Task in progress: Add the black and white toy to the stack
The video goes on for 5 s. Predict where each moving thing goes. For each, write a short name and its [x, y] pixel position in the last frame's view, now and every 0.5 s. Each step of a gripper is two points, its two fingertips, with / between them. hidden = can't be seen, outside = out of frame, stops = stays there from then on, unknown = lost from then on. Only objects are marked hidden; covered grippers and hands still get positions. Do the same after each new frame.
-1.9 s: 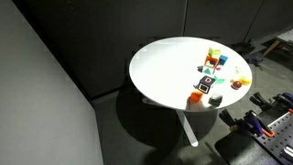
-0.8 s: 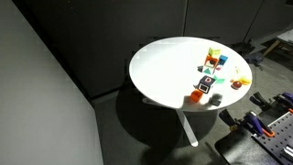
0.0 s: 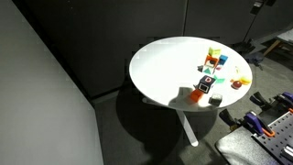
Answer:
gripper: [270, 6]/[255, 14] [254, 20]/[240, 27] [244, 33]/[233, 39] [238, 40]/[228, 46] [237, 41]/[227, 47] [237, 41]/[227, 47] [235, 47]/[226, 53] [229, 53]/[220, 60] [224, 60]/[216, 66] [219, 63]/[211, 69] [214, 66]/[207, 73]

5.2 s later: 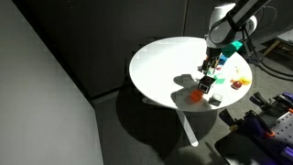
black and white toy cube: [206, 85] [206, 85] [206, 85] [206, 85] [206, 85] [206, 85] [206, 85] [207, 85] [208, 83] [209, 77] [210, 70]
gripper: [213, 68]/[205, 74] [211, 71]/[204, 78] [212, 74]/[205, 80] [213, 74]/[206, 81] [214, 75]/[207, 82] [213, 76]/[206, 83] [213, 78]/[206, 84] [212, 80]/[206, 85] [212, 80]/[209, 83] [212, 74]/[211, 75] [213, 66]/[212, 67]

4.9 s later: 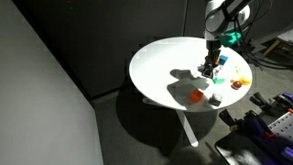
black and white toy cube: [210, 71] [211, 62] [212, 51] [217, 43] [221, 38] [221, 38] [219, 40] [217, 42] stops
gripper: [213, 67]/[212, 69] [215, 58]/[213, 59] [216, 47]/[214, 48] [220, 40]/[217, 40] [225, 34]/[223, 35] [224, 34]/[222, 35] [222, 36]/[220, 36] [220, 38]/[218, 38] [220, 39]/[217, 39] [222, 38]/[215, 39] [226, 35]/[213, 38]

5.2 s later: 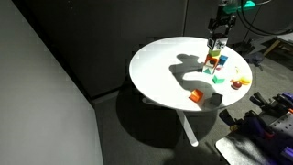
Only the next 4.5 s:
gripper: [226, 35]/[213, 37] [226, 30]/[213, 32] [224, 27]/[211, 29] [227, 27]/[215, 29] [233, 26]/[218, 29] [239, 24]/[223, 26] [244, 19]/[227, 21] [245, 14]/[228, 16] stops

